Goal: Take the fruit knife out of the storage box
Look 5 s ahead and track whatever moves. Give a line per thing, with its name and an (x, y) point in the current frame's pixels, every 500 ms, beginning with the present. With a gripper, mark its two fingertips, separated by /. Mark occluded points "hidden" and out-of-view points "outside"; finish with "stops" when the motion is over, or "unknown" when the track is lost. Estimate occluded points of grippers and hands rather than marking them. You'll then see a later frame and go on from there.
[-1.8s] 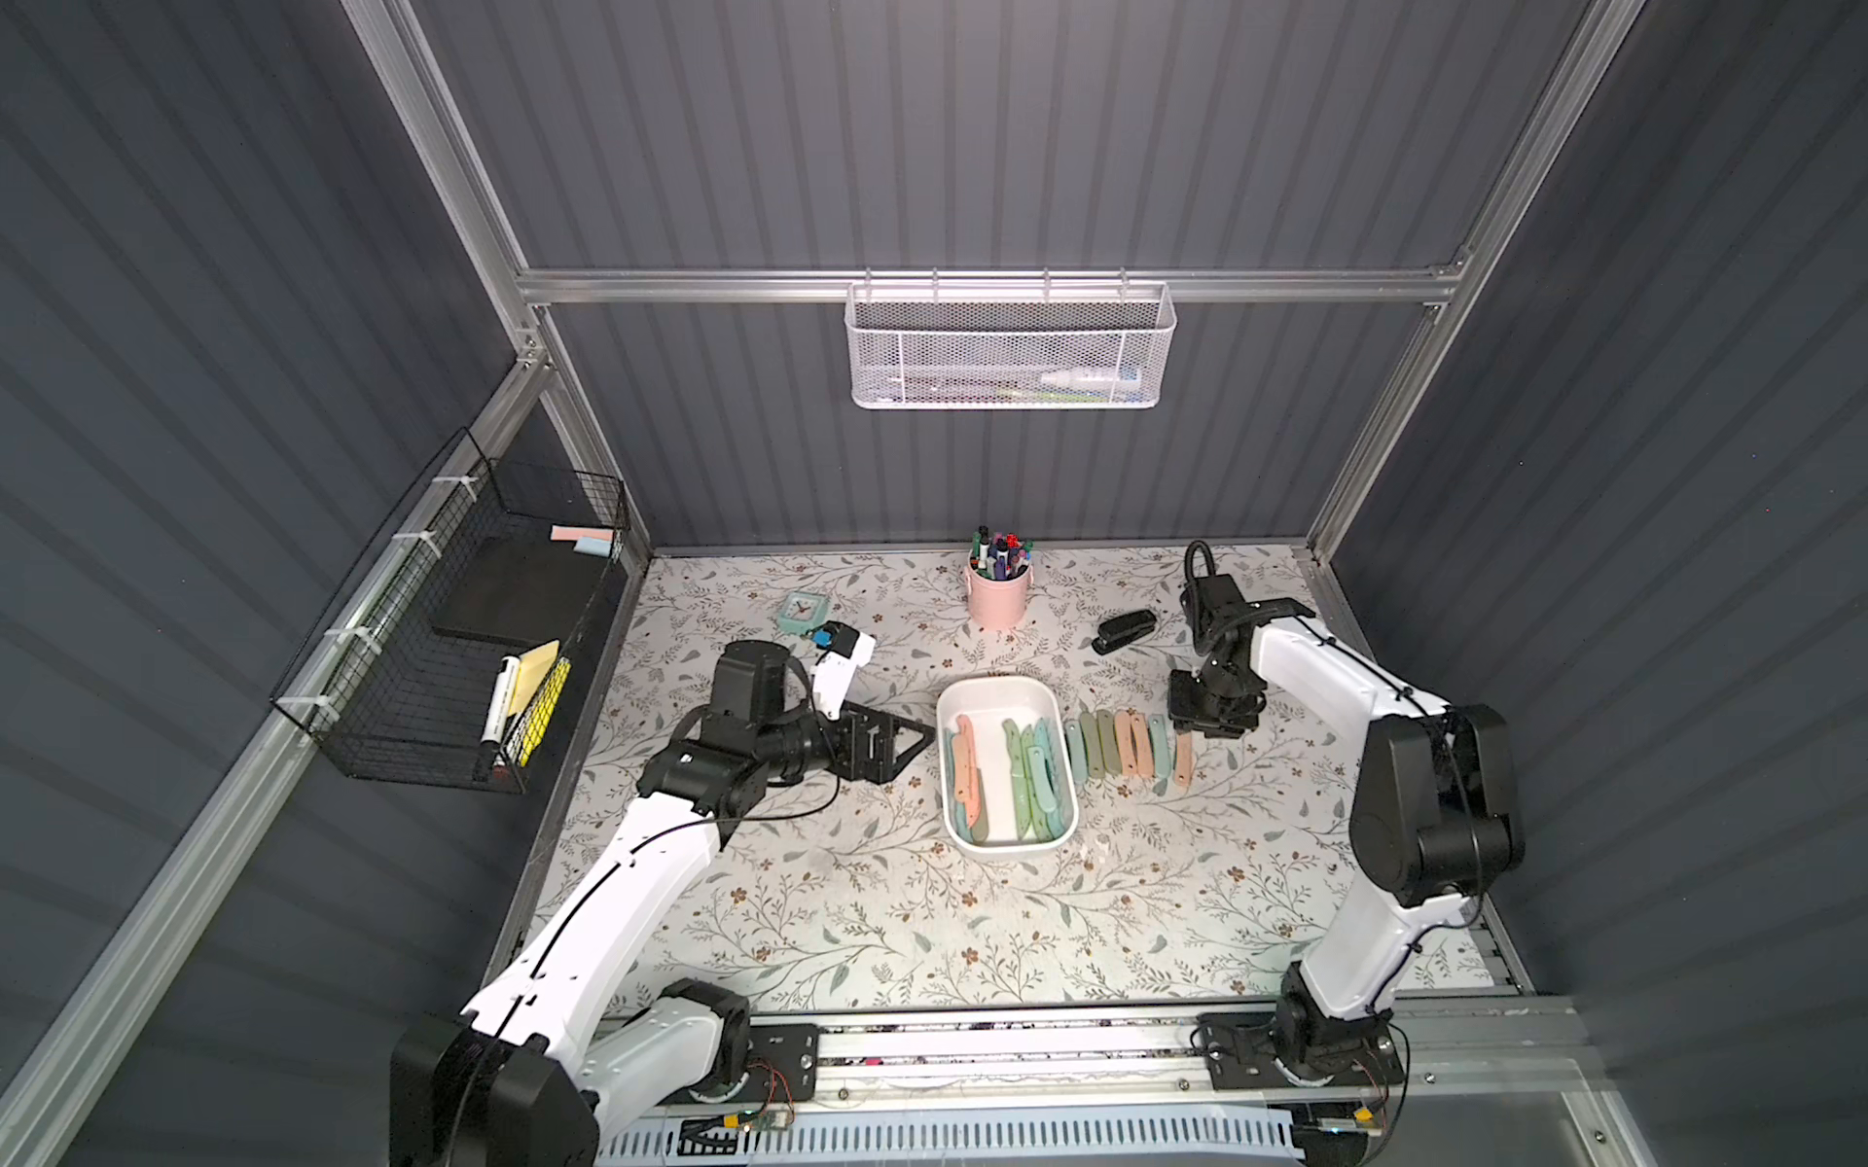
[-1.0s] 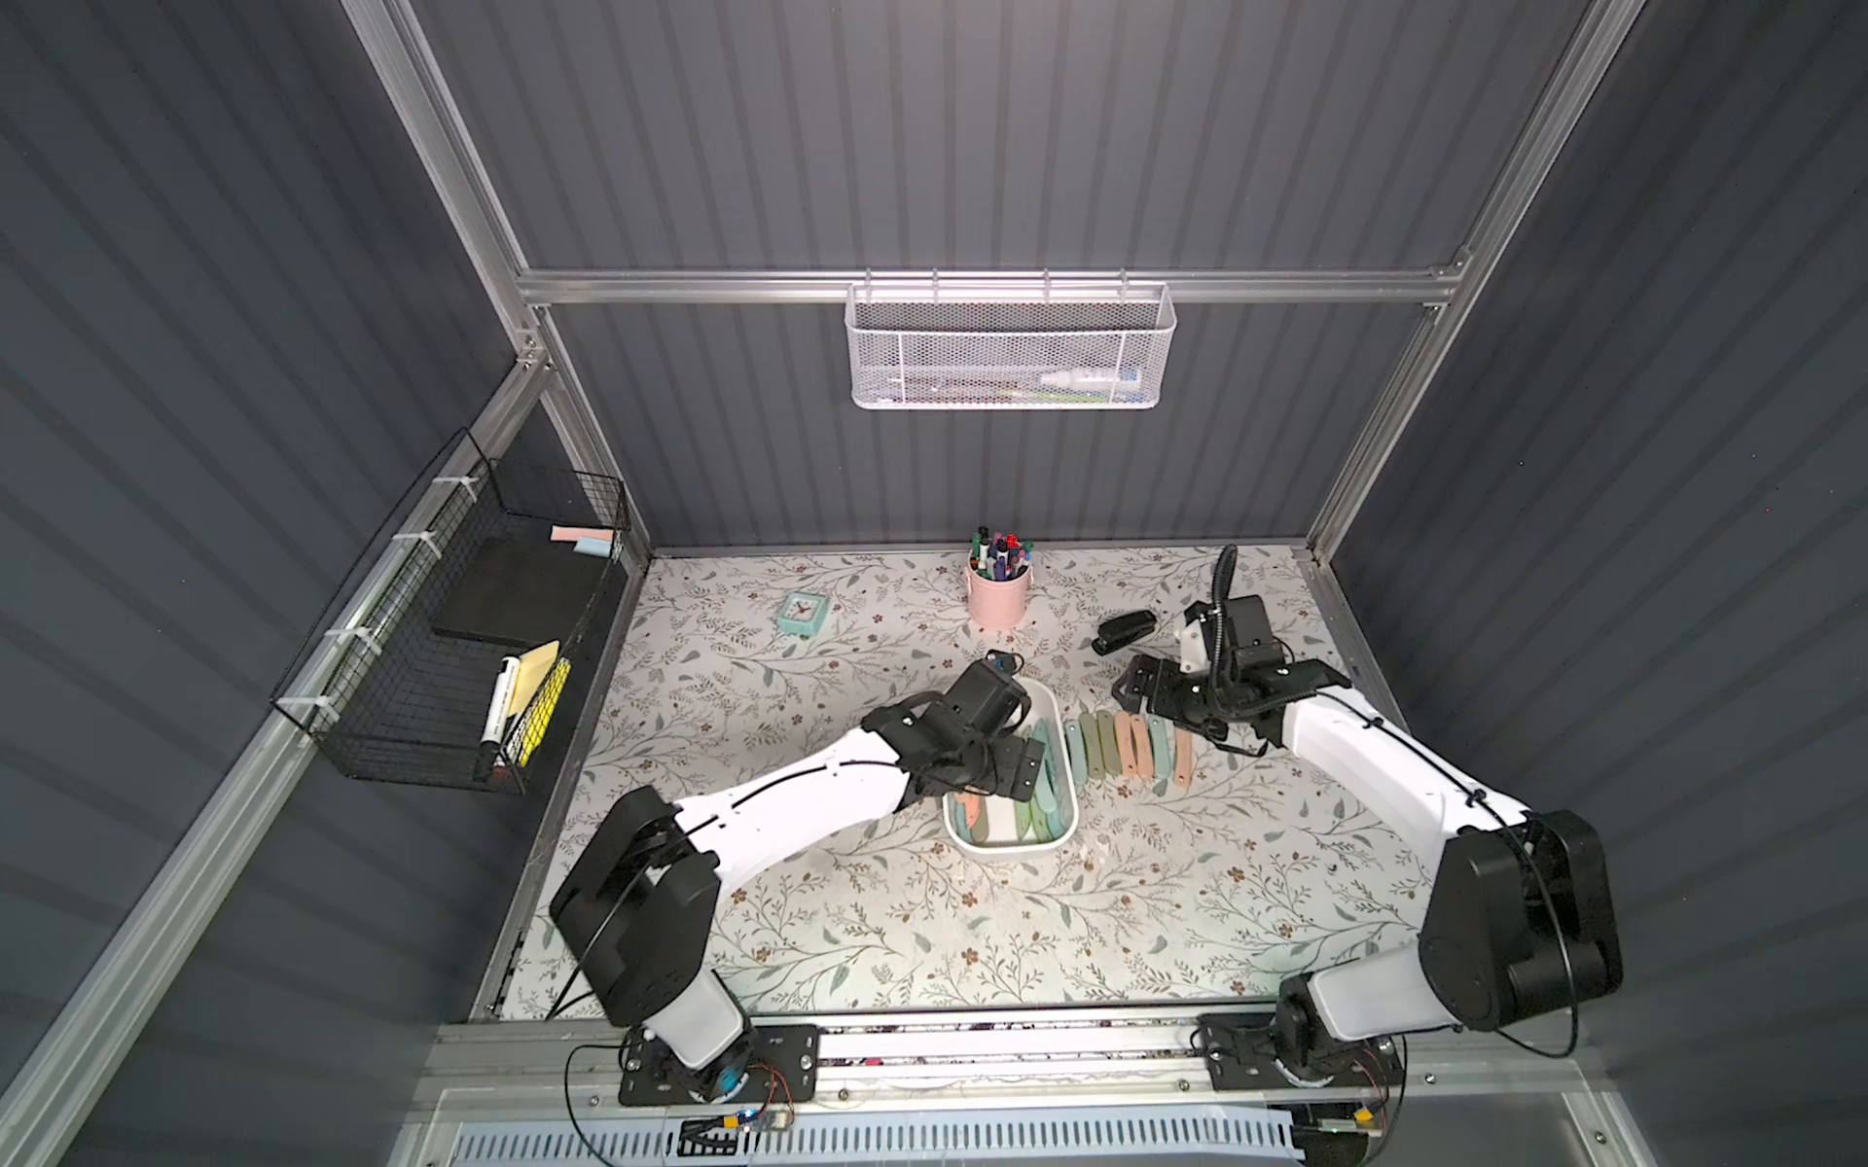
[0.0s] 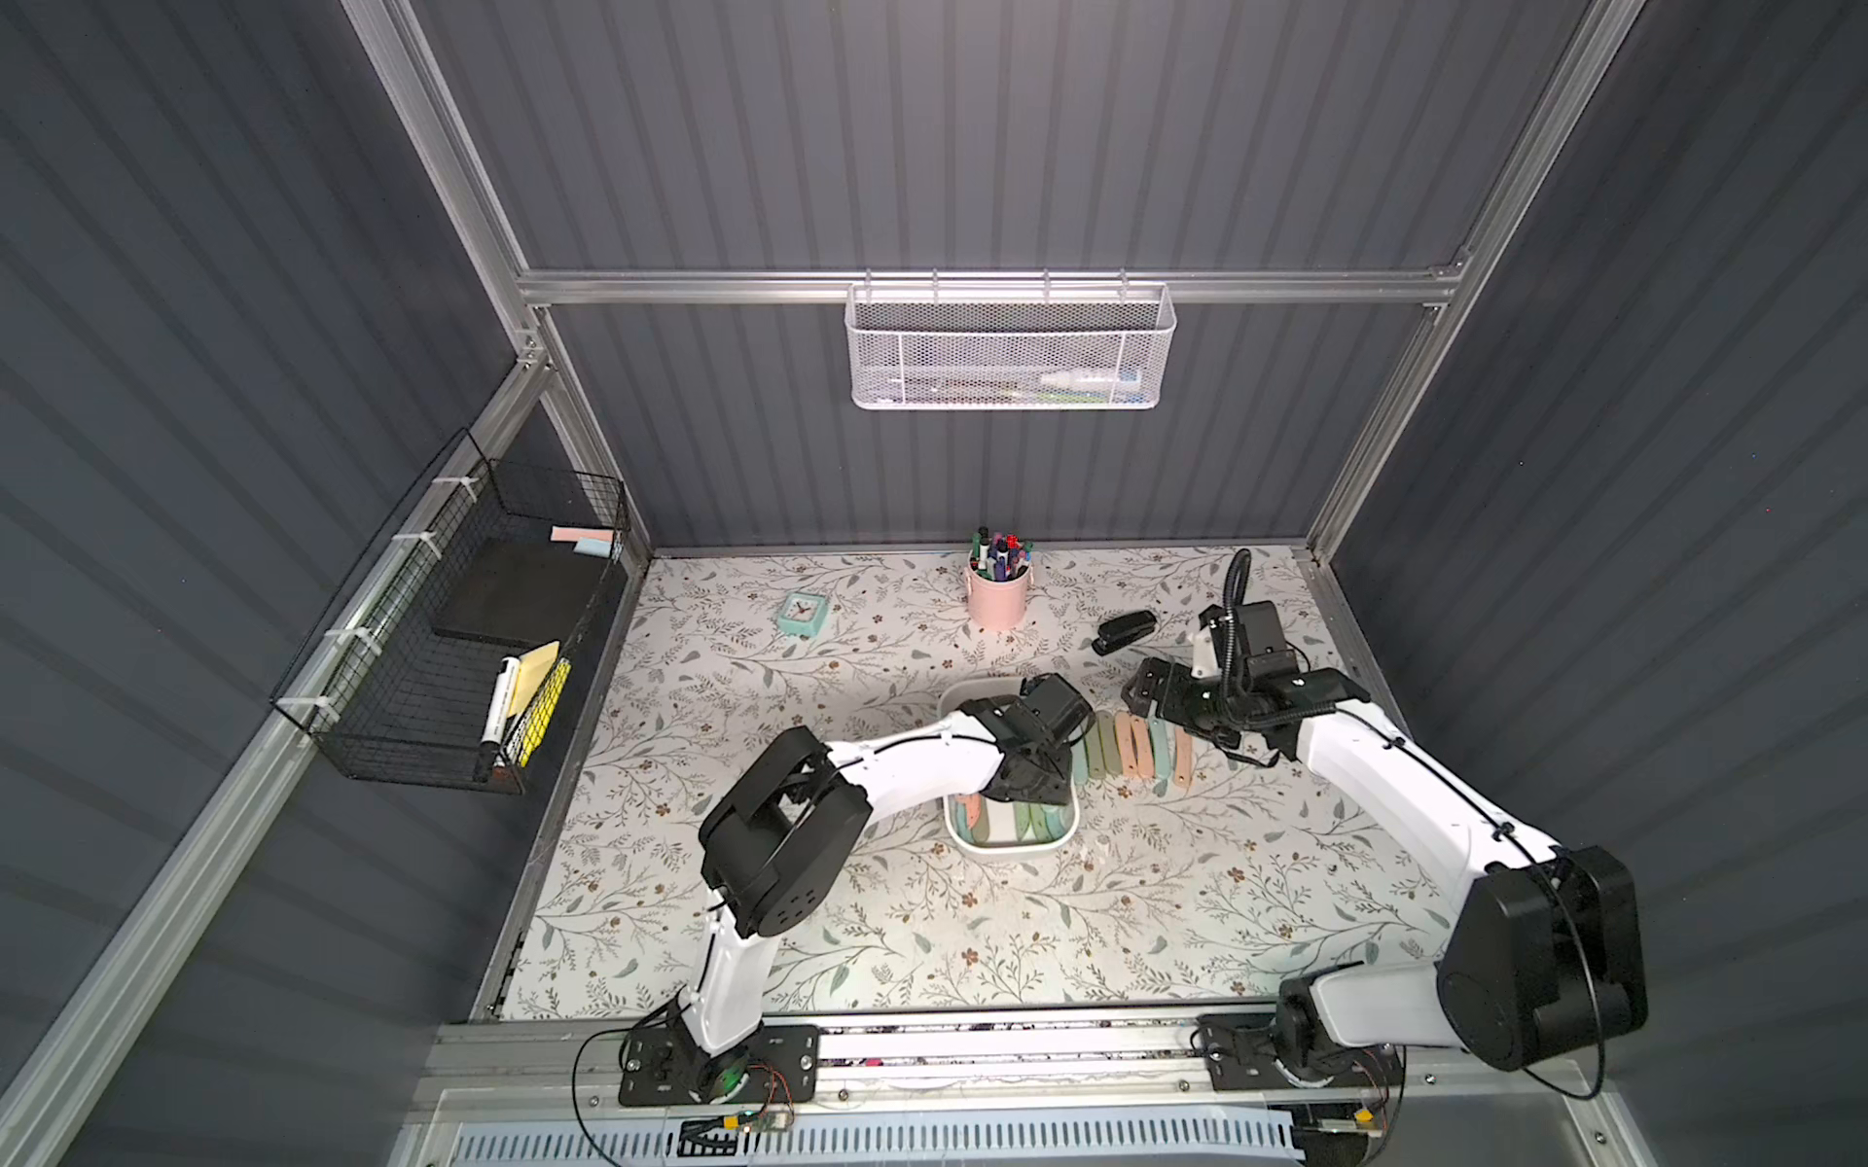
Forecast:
robot's left gripper: (1026, 778)/(1065, 779) (1027, 784)/(1055, 785) (1009, 785)/(1048, 787) (1016, 779)/(1046, 780) (1021, 775)/(1038, 776) (1018, 762)/(1032, 763) (1005, 758)/(1040, 759) (1013, 766)/(1041, 767) (1020, 771)/(1039, 771) (1028, 773)/(1036, 773) (987, 733)/(997, 732)

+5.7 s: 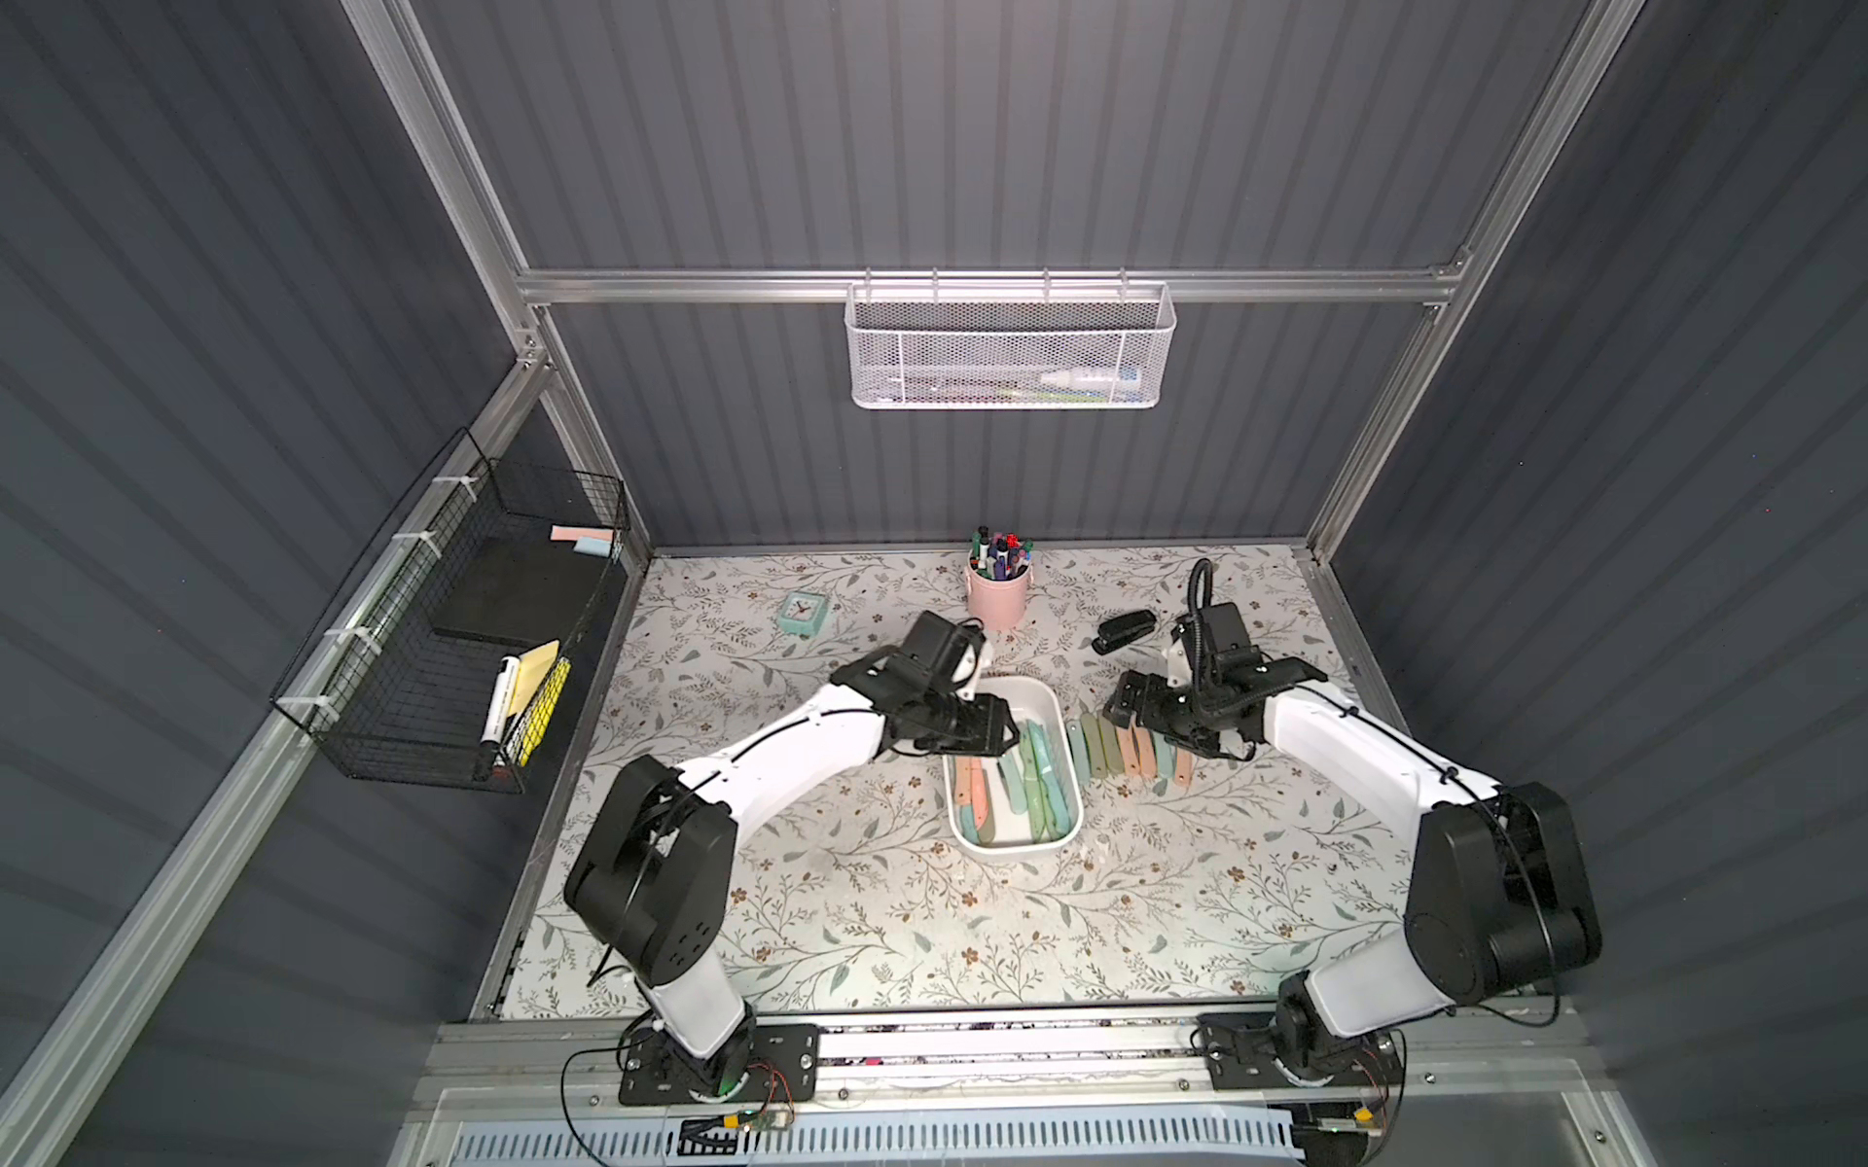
mint green fruit knife: (1010, 773) (1010, 771) (1006, 769) (995, 767) (1002, 764) (1004, 762) (1004, 761) (1004, 761) (1004, 761) (1007, 748) (1010, 735)
robot's left gripper: (981, 730)/(1016, 729) (1003, 763)/(1033, 762) (1000, 777)/(1026, 774) (1002, 770)/(1018, 768) (995, 762)/(1011, 761) (997, 749)/(1016, 748) (990, 759)/(1017, 759) (992, 768)/(1022, 768) (1003, 769)/(1019, 771) (1003, 766)/(1019, 767) (1004, 727)/(1021, 728)

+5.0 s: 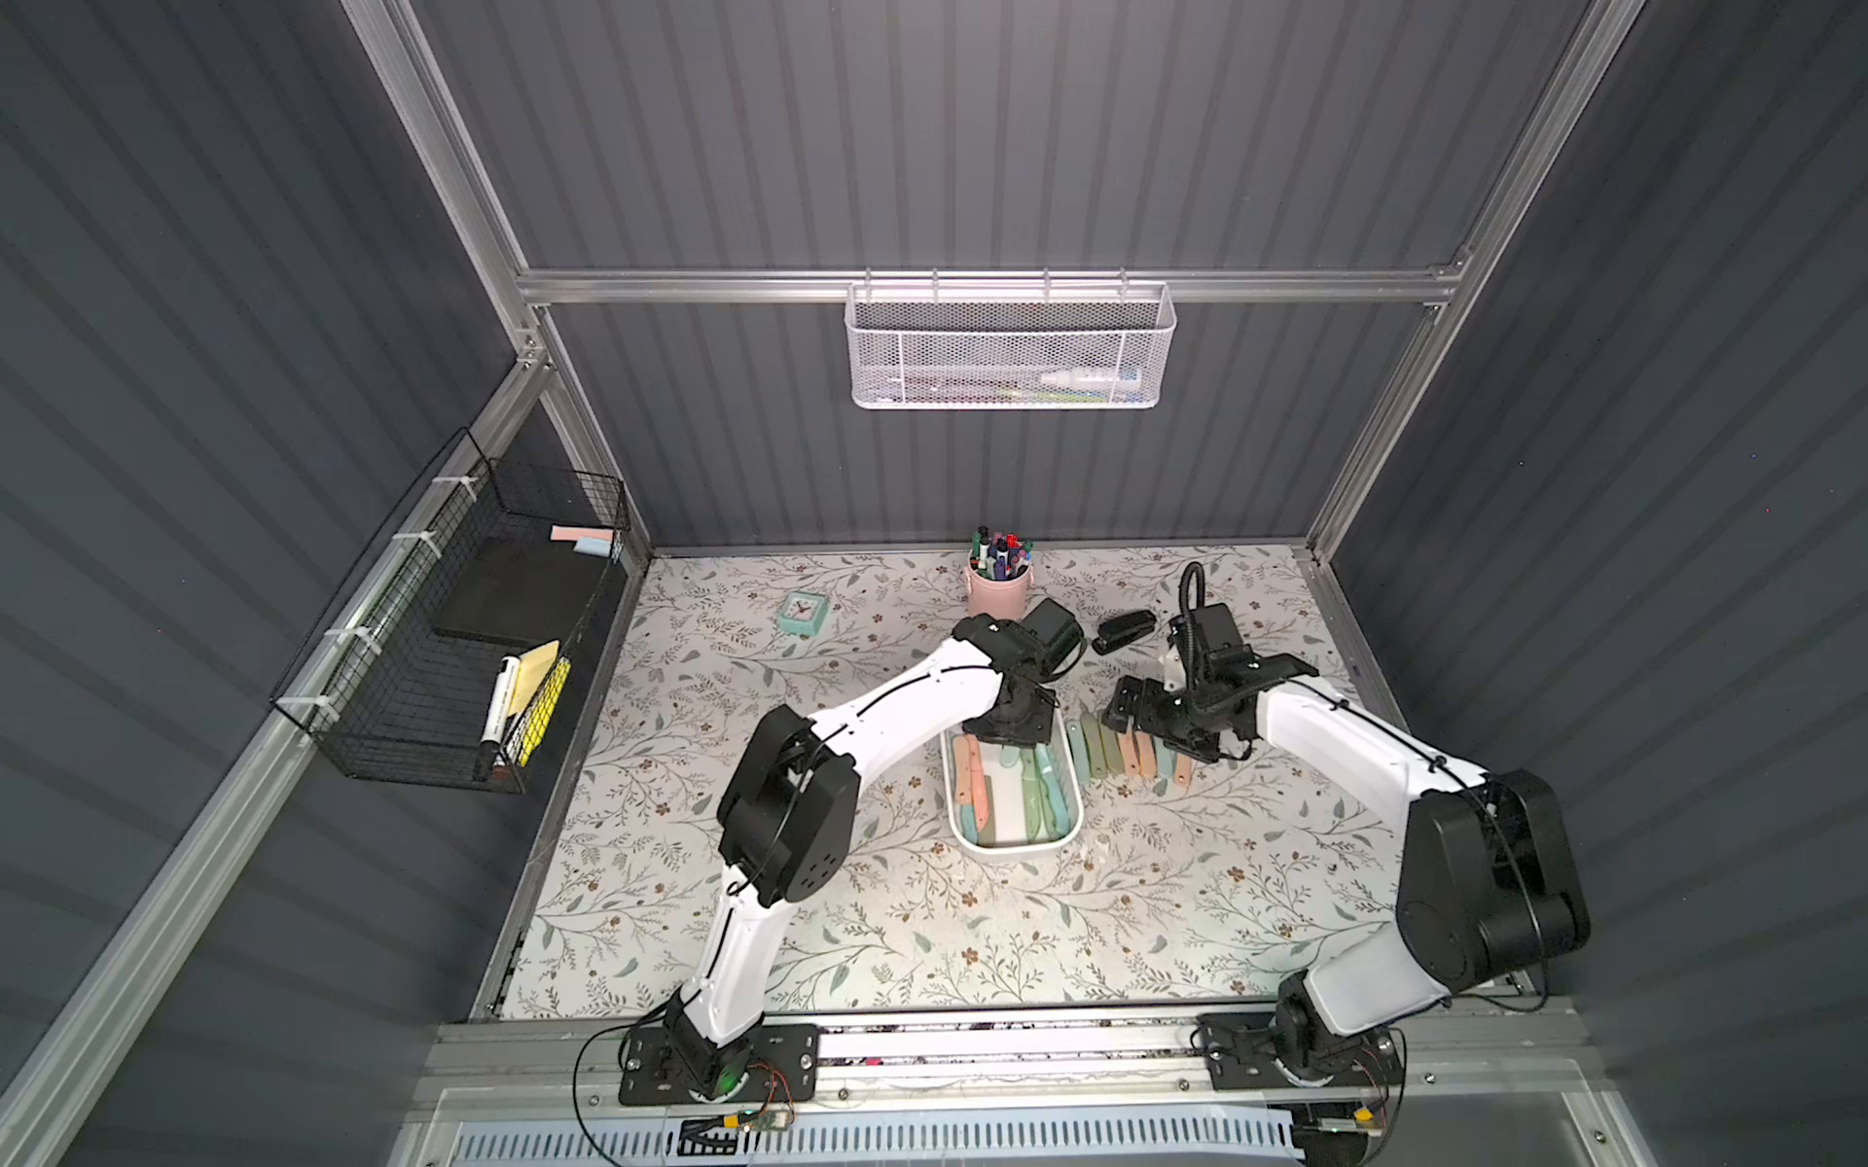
mint green fruit knife: (1010, 735) hidden (899, 764) stops
robot's left gripper: (1004, 727)/(1021, 728) (906, 727)/(923, 726) (901, 769)/(917, 768) (890, 770)/(907, 769) (879, 769)/(909, 767) (849, 738)/(920, 732) stops
robot's right gripper: (1104, 720)/(1166, 742) (1102, 719)/(1163, 741) (1096, 722)/(1157, 742) (1090, 723)/(1152, 742) (1054, 715)/(1118, 719) (988, 746)/(1029, 740) (951, 779)/(985, 773) (967, 778)/(985, 775) (992, 772)/(1007, 769) (985, 762)/(1004, 758) (974, 768)/(994, 765)

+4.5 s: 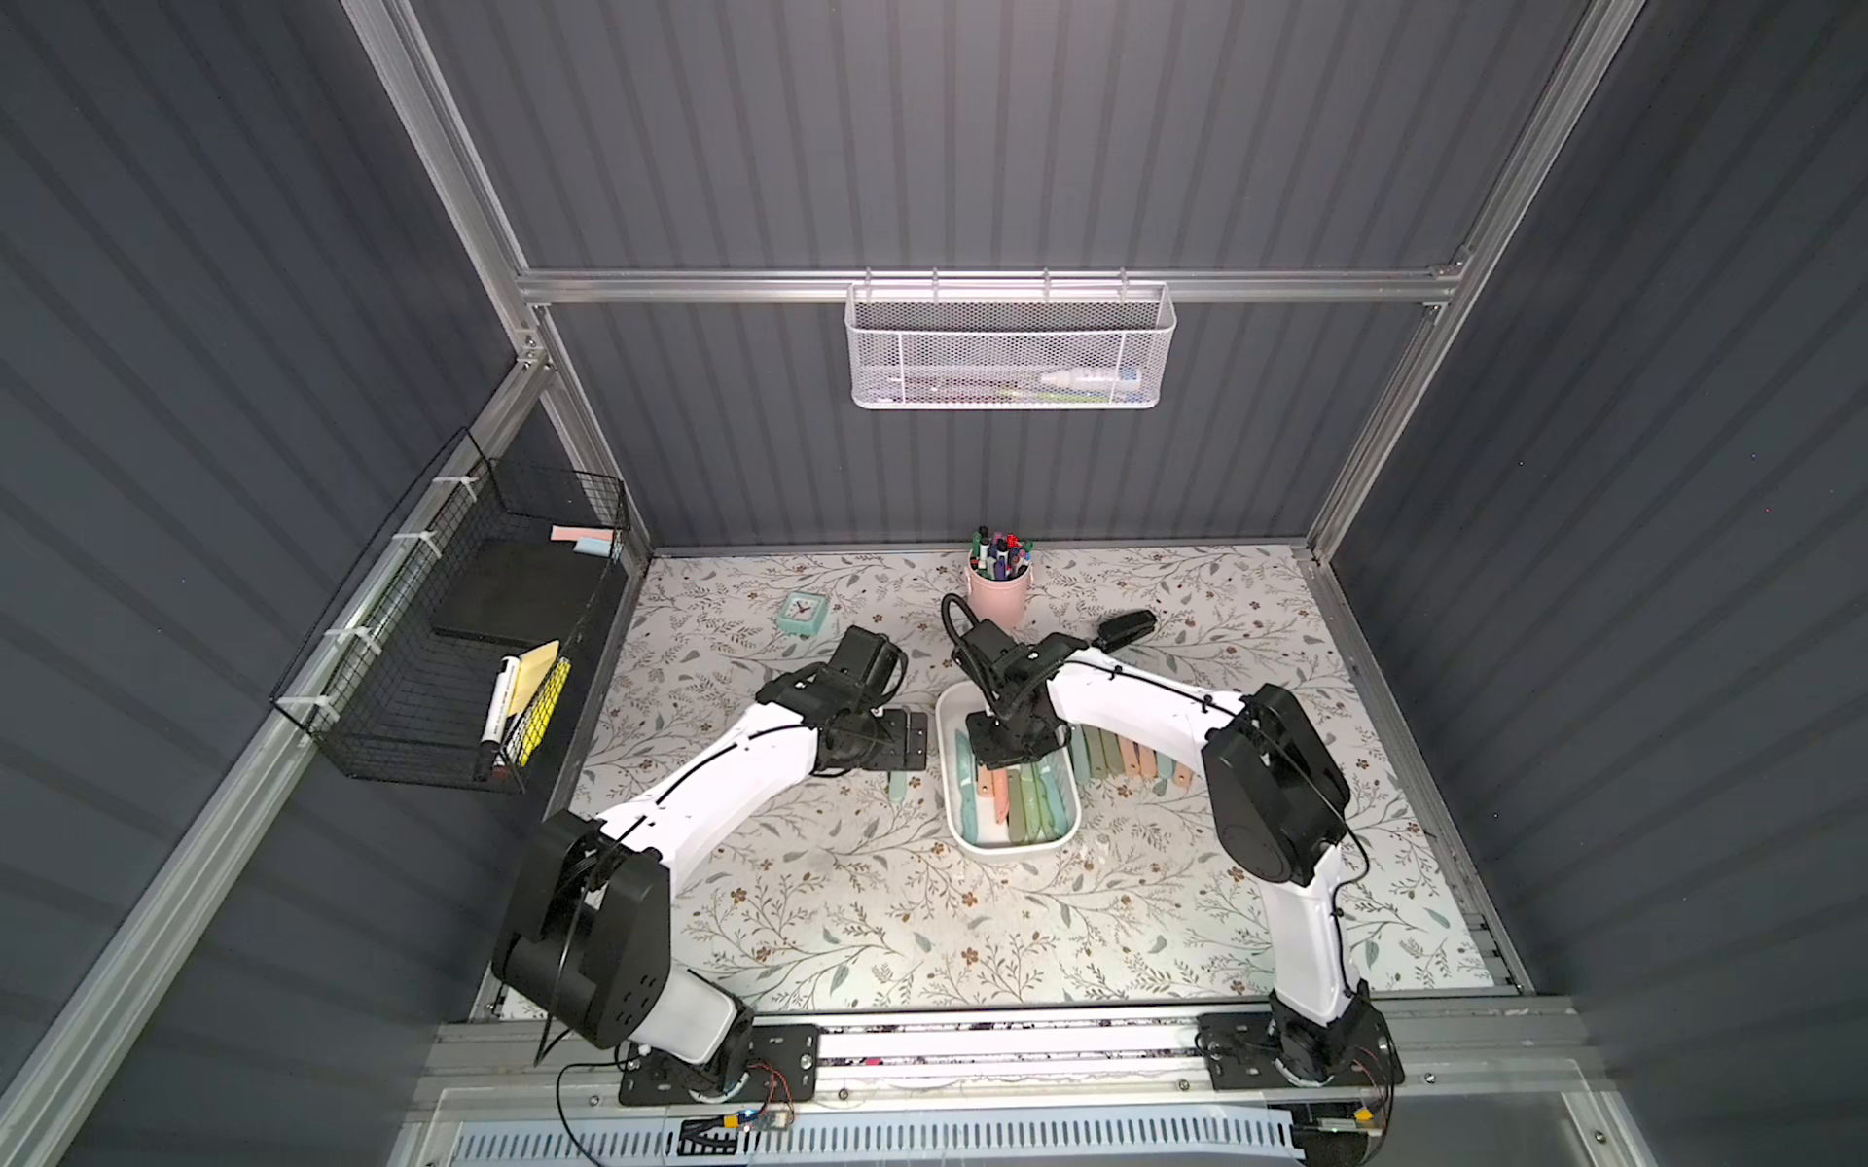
short peach fruit knife: (984, 764) (984, 764) (986, 764) (989, 760) (1010, 744) (1045, 721) (1117, 739) (1188, 758) (1205, 764) stops
robot's left gripper: (849, 748)/(920, 744) (852, 747)/(922, 743) (854, 743)/(924, 739) (854, 743)/(924, 739) (855, 743)/(924, 739) (860, 742)/(929, 737) (875, 739)/(943, 737) (891, 735)/(958, 735) (903, 732)/(971, 736) (954, 746)/(1020, 760) (995, 749)/(1023, 754)
robot's right gripper: (985, 762)/(1004, 758) (974, 768)/(994, 765) (973, 773)/(993, 769) (976, 773)/(991, 769) (976, 757)/(991, 753) (1019, 722)/(1034, 721) (1179, 746)/(1195, 749) (1193, 769)/(1209, 772) (1194, 755)/(1221, 761) (1195, 733)/(1222, 741) (1180, 725)/(1206, 733)

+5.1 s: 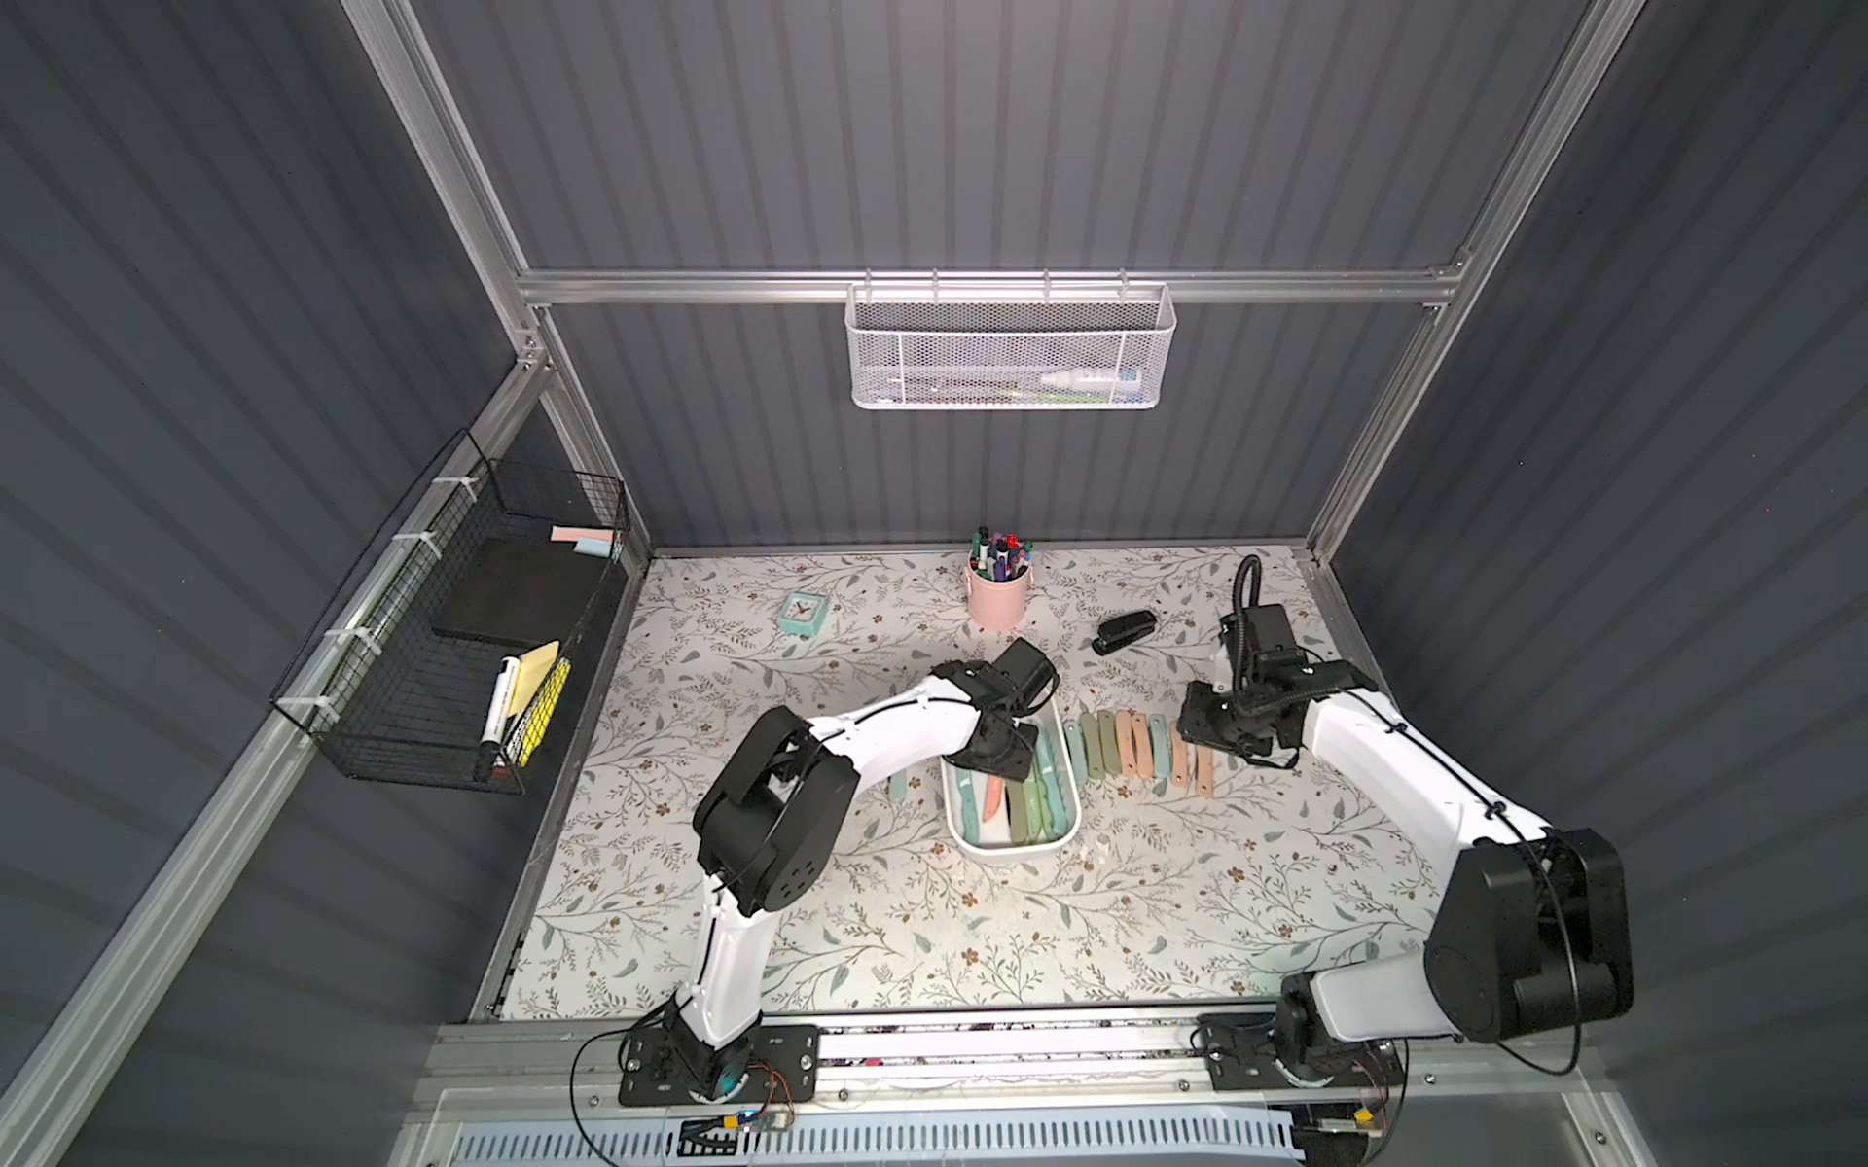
long peach fruit knife: (995, 764) (995, 764) (992, 764) (992, 764) (992, 764) (992, 760) (979, 741) (925, 749) (886, 767) stops
robot's left gripper: (989, 753)/(1021, 759) (976, 759)/(1005, 761) (979, 760)/(1004, 763) (981, 771)/(1011, 774) (983, 778)/(1000, 780) (985, 777)/(998, 779) (986, 741)/(1000, 743) (876, 760)/(890, 758) (876, 780)/(888, 777) (870, 781)/(889, 777) (859, 754)/(902, 749)
robot's right gripper: (1179, 726)/(1204, 733) (1167, 727)/(1193, 733) (1164, 729)/(1190, 736) (1163, 729)/(1189, 736) (1162, 729)/(1188, 736) (1162, 729)/(1189, 736) (1162, 728)/(1188, 735) (1153, 728)/(1179, 735) (1148, 732)/(1174, 738) stops

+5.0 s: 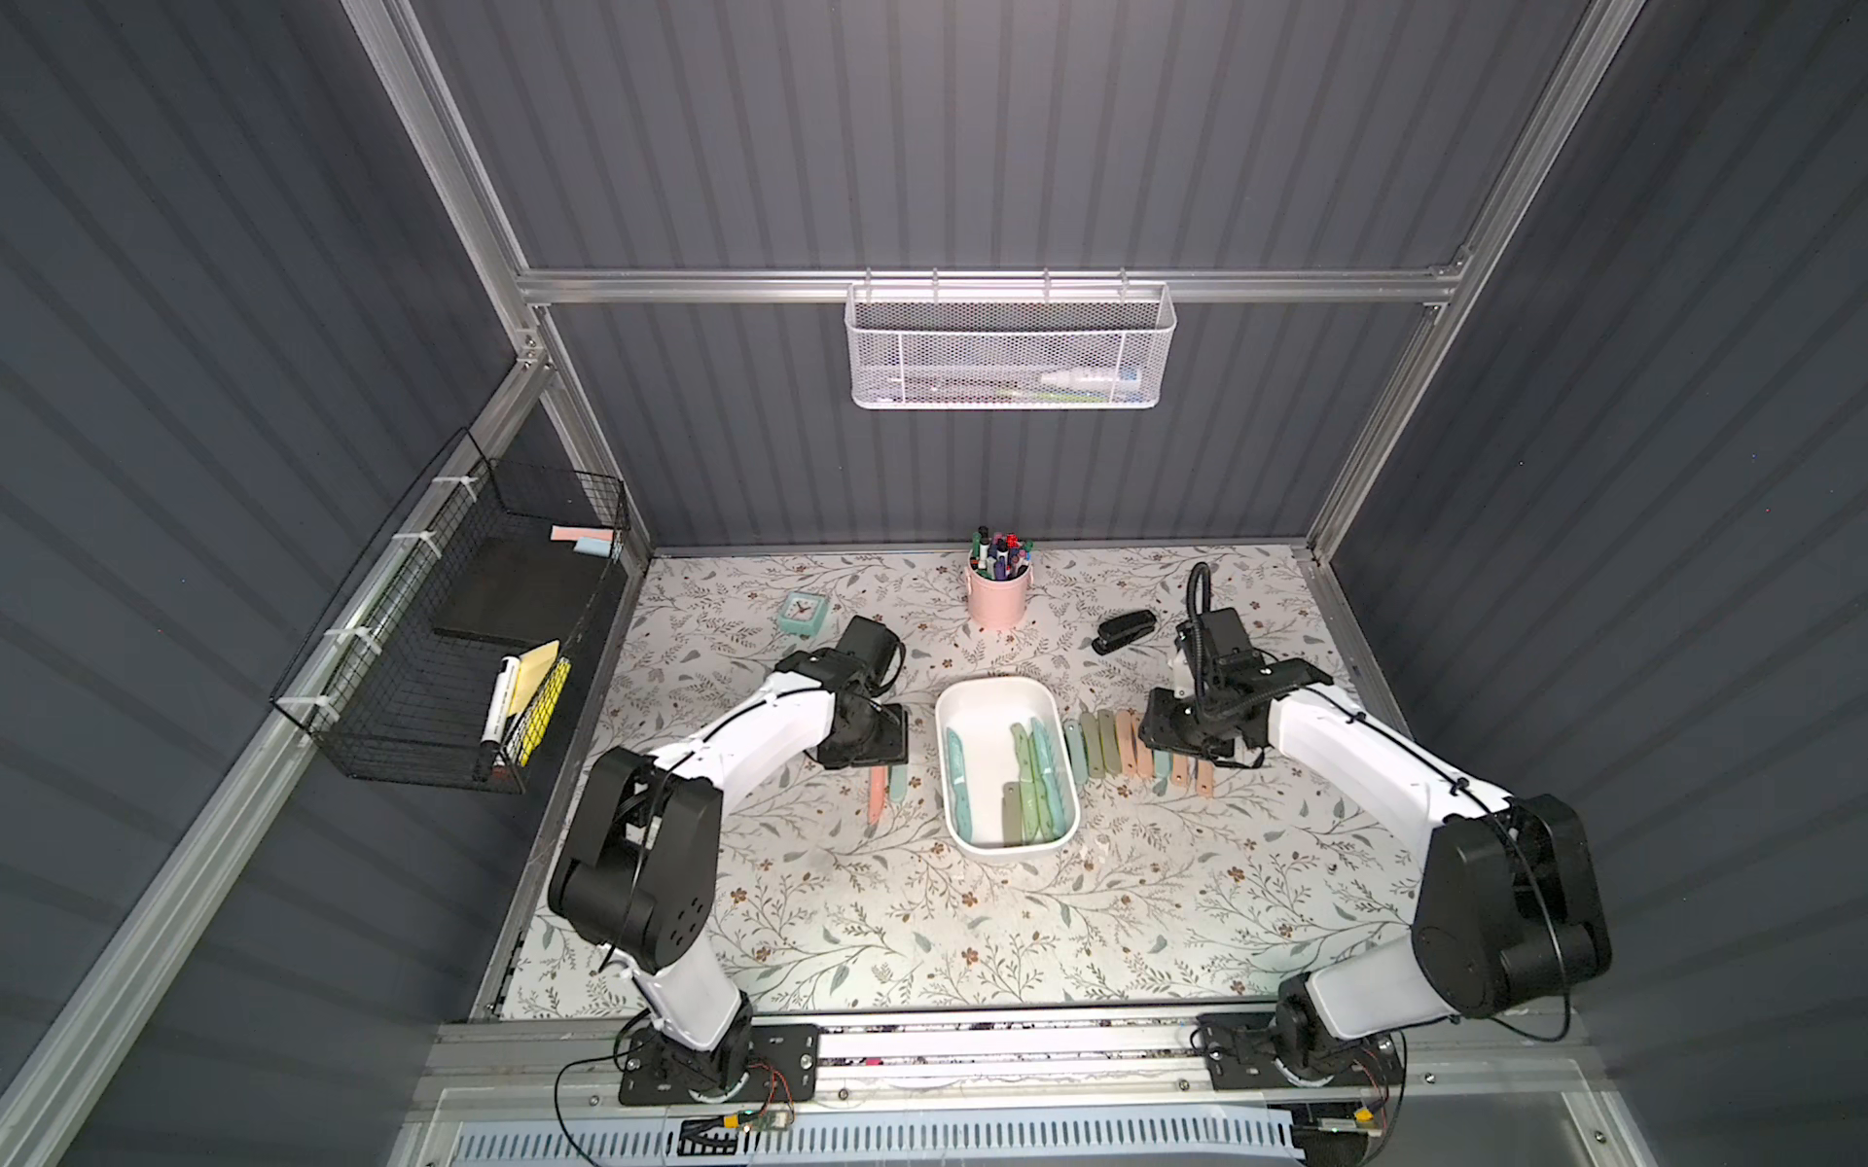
olive folding fruit knife: (1013, 811) (1013, 811) (1013, 811) (1010, 811) (1000, 809) (996, 802) (991, 794) stops
robot's right gripper: (1139, 733)/(1168, 739) (1033, 726)/(1074, 724) (983, 776)/(1021, 769) (989, 819)/(1046, 806) (990, 823)/(1054, 814) (976, 794)/(1024, 786) (985, 764)/(1023, 758) (988, 747)/(1031, 740) (984, 769)/(1021, 766) (976, 781)/(1001, 779) (975, 766)/(994, 763)

